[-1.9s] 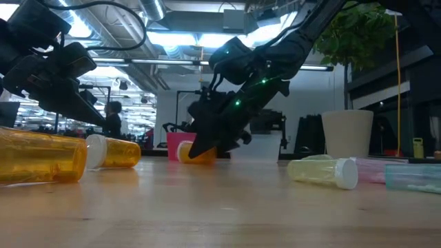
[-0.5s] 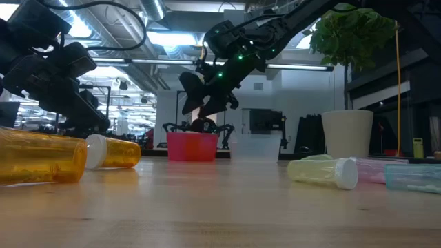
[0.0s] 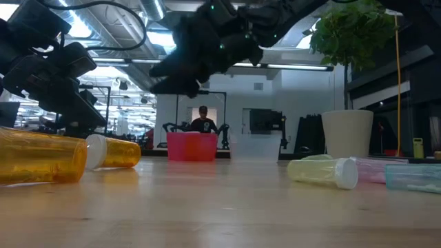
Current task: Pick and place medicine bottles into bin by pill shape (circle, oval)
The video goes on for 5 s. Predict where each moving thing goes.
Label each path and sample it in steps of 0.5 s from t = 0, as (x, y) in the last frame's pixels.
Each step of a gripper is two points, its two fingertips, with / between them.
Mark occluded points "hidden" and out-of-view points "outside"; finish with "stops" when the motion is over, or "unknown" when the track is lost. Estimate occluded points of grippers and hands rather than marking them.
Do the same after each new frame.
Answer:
amber pill bottle with white cap: (112, 152) (112, 152) (114, 153) (116, 153) (117, 151) (121, 150) (185, 88) (201, 107) hidden hidden hidden
robot's right gripper: (152, 72)/(152, 89) (112, 78)/(114, 87) (110, 137)/(113, 138) (121, 148)/(126, 149) (125, 155)/(131, 156) (125, 150)/(133, 153) (182, 93)/(192, 90) (195, 107)/(204, 110) (191, 102)/(202, 110) (158, 71)/(164, 87) (123, 24)/(126, 40)

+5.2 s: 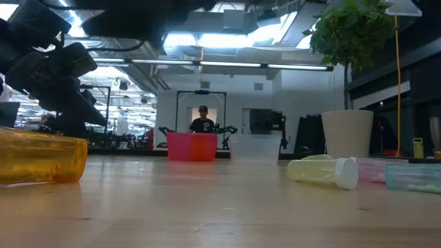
amber pill bottle: (36, 157) (36, 157) (77, 139) (118, 121) (159, 103) (180, 106) (196, 109) hidden hidden hidden hidden
robot's left gripper: (105, 122)/(102, 120) (107, 120)/(104, 118) (107, 120)/(104, 118) (107, 120)/(104, 118) (106, 120)/(103, 118) (107, 120)/(103, 118) (108, 120)/(105, 118) (109, 120)/(105, 120) (111, 119)/(107, 118) (110, 119)/(108, 118) (113, 115)/(110, 113)
robot's right gripper: (93, 5)/(96, 31) (33, 105)/(42, 116) (56, 165)/(66, 160) (62, 160)/(73, 160) (157, 113)/(163, 109) (186, 95)/(190, 96) (188, 97)/(195, 102) (196, 99)/(202, 105) (252, 71)/(253, 78) (316, 58)/(313, 61) (344, 112)/(340, 118)

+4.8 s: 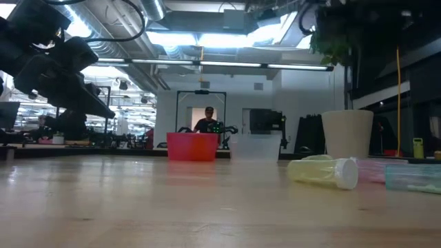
pale yellow pill bottle: (317, 164) (317, 164) (317, 164) (317, 164) (318, 164) (318, 164) (297, 150) (276, 137) (264, 129) hidden hidden
robot's right gripper: (357, 89)/(352, 96) (333, 119)/(328, 125) (317, 89)/(305, 95) (312, 109)/(303, 113) (315, 146)/(305, 142) (323, 171)/(310, 164) (294, 156)/(293, 153) (257, 115)/(260, 113) (247, 116)/(255, 115) (239, 84)/(247, 87) (324, 67)/(317, 85)

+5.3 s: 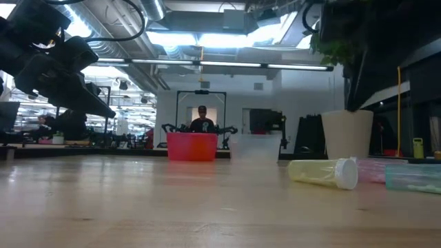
pink pill bottle: (377, 171) (377, 171) (374, 171) (345, 161) hidden hidden (249, 146) (252, 154) stops
robot's right gripper: (355, 94)/(347, 108) (380, 142)/(374, 152) (379, 174)/(371, 177) (346, 166)/(343, 166) (270, 94)/(271, 88) (270, 101)/(274, 96) (246, 106)/(251, 103) (244, 102)/(251, 99) (283, 67)/(285, 74) (390, 57)/(372, 72) (388, 57)/(372, 72)

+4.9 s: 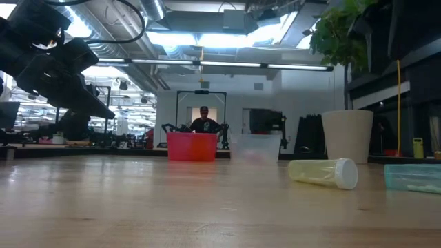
light blue pill bottle: hidden hidden hidden hidden hidden hidden (385, 94) (349, 93) (290, 91) (252, 92) (248, 97)
robot's left gripper: (113, 116)/(110, 115) (112, 116)/(110, 115) (115, 115)/(116, 116) (115, 114)/(116, 115) (115, 114)/(116, 115) (115, 113)/(116, 115) (115, 113)/(116, 115) (115, 113)/(116, 115) (115, 113)/(116, 115) (115, 112)/(115, 115) (134, 80)/(134, 78)
robot's right gripper: (388, 57)/(372, 72) outside/(425, 93) outside outside outside outside (385, 115)/(379, 117) (317, 93)/(316, 94) (243, 81)/(247, 81) (244, 89)/(249, 88) (240, 92)/(244, 92)

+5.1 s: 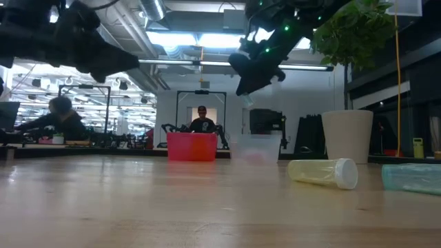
light blue pill bottle: (247, 99) (252, 107) (253, 127) (251, 154) stops
teal pill bottle: (416, 179) (416, 179) (416, 179) (416, 179) (416, 179) (416, 179) (416, 179) (407, 175) (366, 153) (324, 130) (269, 96)
robot's left gripper: (138, 67)/(138, 63) (138, 78)/(135, 75) (138, 79)/(135, 76) (128, 77)/(124, 74) (117, 81)/(113, 78) (115, 82)/(111, 80) stops
robot's right gripper: (236, 94)/(241, 94) (240, 102)/(245, 101) (240, 103)/(248, 103) (246, 69)/(255, 72) (287, 51)/(293, 60) (357, 68)/(360, 82) (414, 140)/(415, 148) (398, 143)/(403, 156) (415, 179)/(416, 183) (330, 146)/(332, 146) (251, 94)/(256, 94)

